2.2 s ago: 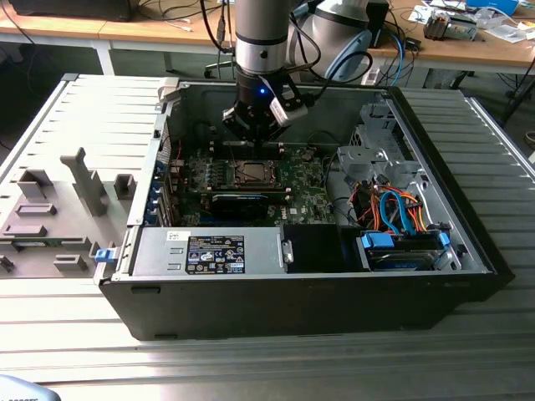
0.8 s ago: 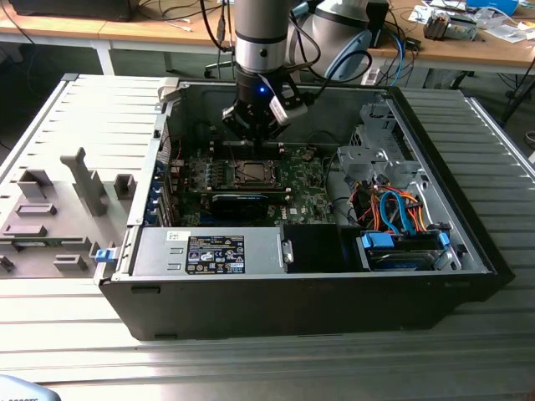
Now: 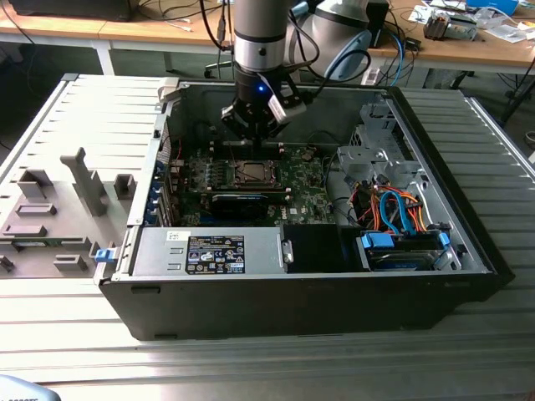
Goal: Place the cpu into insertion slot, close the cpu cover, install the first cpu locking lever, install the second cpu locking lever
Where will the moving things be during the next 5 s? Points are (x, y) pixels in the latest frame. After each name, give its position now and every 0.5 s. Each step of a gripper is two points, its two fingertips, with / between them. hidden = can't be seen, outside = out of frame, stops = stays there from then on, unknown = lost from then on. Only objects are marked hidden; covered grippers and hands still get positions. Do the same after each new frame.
gripper: (257, 155)/(257, 155) (256, 155)/(256, 155) (255, 155)/(255, 155) (253, 155)/(253, 155) (251, 155)/(251, 155) (250, 155)/(249, 155) (248, 155)/(247, 155) (246, 155)/(245, 155) (242, 155)/(242, 155) stops

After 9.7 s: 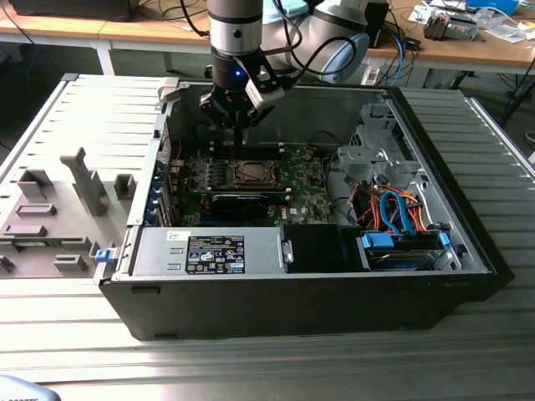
gripper: (239, 146)/(239, 146) (238, 146)/(238, 146) (237, 146)/(236, 146) (235, 146)/(234, 146) (233, 146)/(233, 146) (232, 146)/(231, 146) (230, 146)/(230, 146) stops

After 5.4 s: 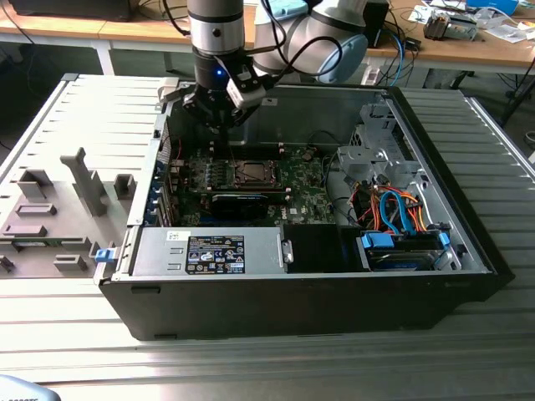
metal cpu locking lever: (232, 152) (232, 152) (232, 152) (232, 152) (232, 152) (233, 151) (234, 150) (241, 150) (247, 151) stops
gripper: (225, 146)/(225, 146) (224, 146)/(223, 146) (222, 144)/(221, 144) (221, 142)/(220, 142) (222, 141)/(222, 141) (225, 141)/(225, 141) (229, 141)/(229, 141) (232, 141)/(231, 141) (235, 141)/(234, 142) (238, 142)/(237, 142) (239, 142)/(239, 142)

